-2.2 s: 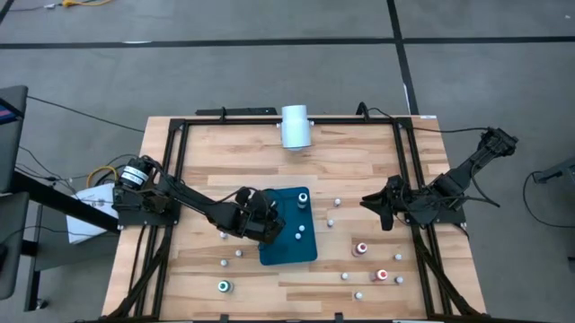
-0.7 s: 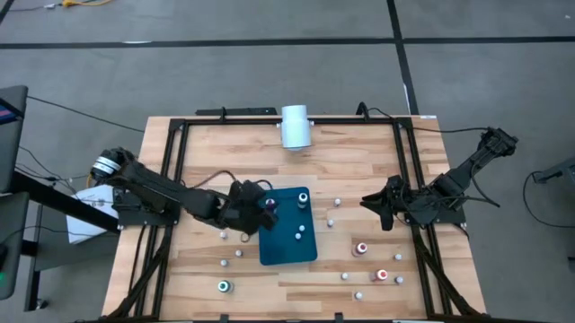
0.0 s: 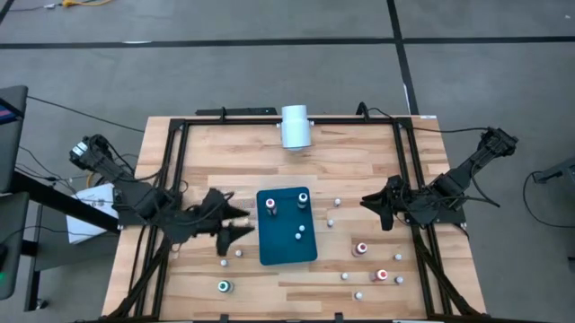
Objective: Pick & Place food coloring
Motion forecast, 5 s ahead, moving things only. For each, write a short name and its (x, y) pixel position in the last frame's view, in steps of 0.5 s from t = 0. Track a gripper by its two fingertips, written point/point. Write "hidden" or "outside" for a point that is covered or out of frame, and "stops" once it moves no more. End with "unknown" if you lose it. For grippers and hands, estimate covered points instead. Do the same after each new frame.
robot's left gripper: (251, 214)/(255, 228) (235, 254)/(235, 269) (227, 283)/(230, 296) (211, 289)/(217, 301) (208, 286)/(214, 299) (210, 278)/(217, 291) (208, 284)/(216, 296) (208, 287)/(216, 299) (210, 283)/(217, 296) (217, 276)/(223, 290) (220, 279)/(226, 294)

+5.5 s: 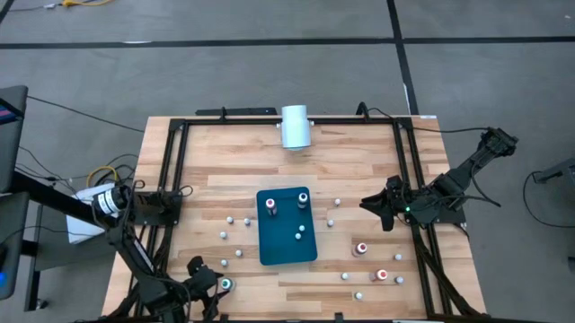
green food coloring bottle: (228, 284) (230, 284) (230, 283) (232, 280) (233, 275) (234, 275) (234, 275) (232, 273) (231, 261) (234, 254) (237, 257)
robot's left gripper: (224, 274)/(230, 290) (230, 278)/(235, 292) (233, 273)/(239, 288) (235, 269)/(242, 282) (236, 268)/(243, 281) (238, 269)/(242, 278) (238, 270)/(242, 277) (239, 275)/(243, 283) (239, 256)/(243, 262) (247, 251)/(248, 254) (250, 261)/(250, 261)

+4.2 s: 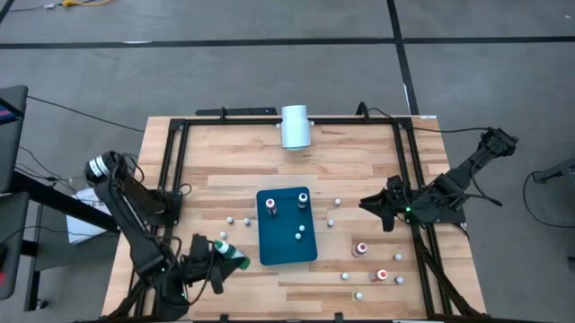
green food coloring bottle: (232, 254) (236, 254) (238, 260) (240, 257) (247, 248) (257, 228) (265, 220) (275, 224) (281, 227) stops
robot's left gripper: (242, 252)/(245, 257) (248, 254)/(249, 255) (251, 265)/(250, 264) (252, 263)/(251, 263) (258, 248)/(261, 252) (267, 225)/(271, 231) (273, 214)/(277, 222) (279, 221)/(283, 228) (288, 227)/(292, 234) (287, 225)/(292, 230) (287, 221)/(291, 227)

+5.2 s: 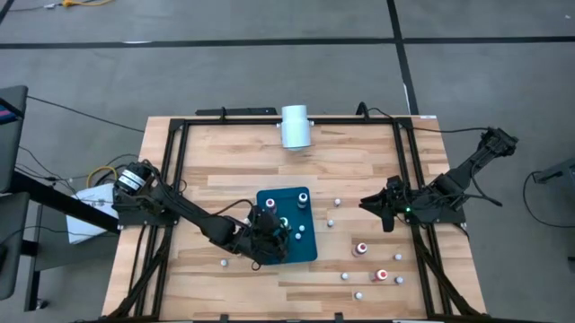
green food coloring bottle: (285, 225) (288, 230) (287, 231) (287, 231) (287, 232) (285, 235) stops
robot's left gripper: (287, 223)/(292, 229) (293, 229)/(297, 235) (288, 226)/(292, 231) (287, 227)/(291, 233) (286, 226)/(292, 234) (286, 227)/(292, 236) (286, 227)/(292, 236) (287, 225)/(293, 234) (287, 218)/(293, 227) (282, 215)/(288, 226) (273, 231)/(276, 244)

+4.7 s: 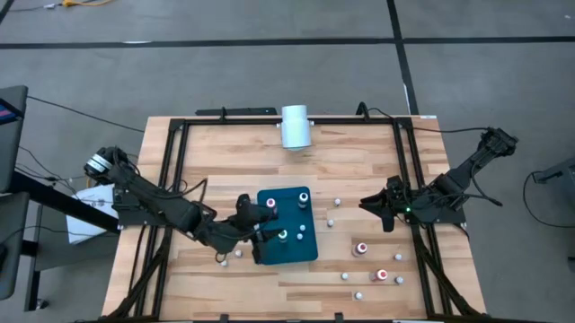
robot's left gripper: (279, 217)/(283, 229) (264, 237)/(267, 249) (239, 242)/(243, 252) (209, 235)/(218, 241) (213, 232)/(221, 239) (210, 231)/(219, 238) (212, 226)/(221, 233) (216, 226)/(225, 232) stops

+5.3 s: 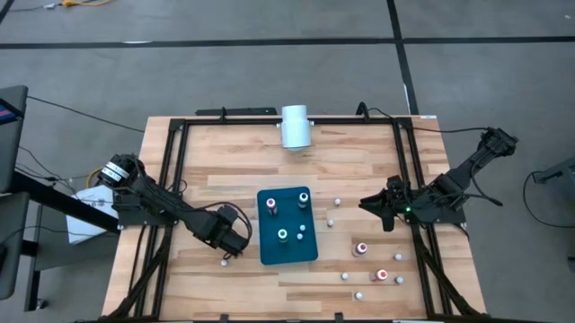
robot's left gripper: (218, 227)/(226, 234) (218, 229)/(226, 235) (216, 232)/(224, 238) (216, 231)/(224, 237) (217, 231)/(222, 235) (218, 232)/(221, 234) (220, 234)/(223, 236) (227, 230)/(230, 233) (259, 227)/(261, 230) (270, 210)/(272, 212) (285, 206)/(287, 209)

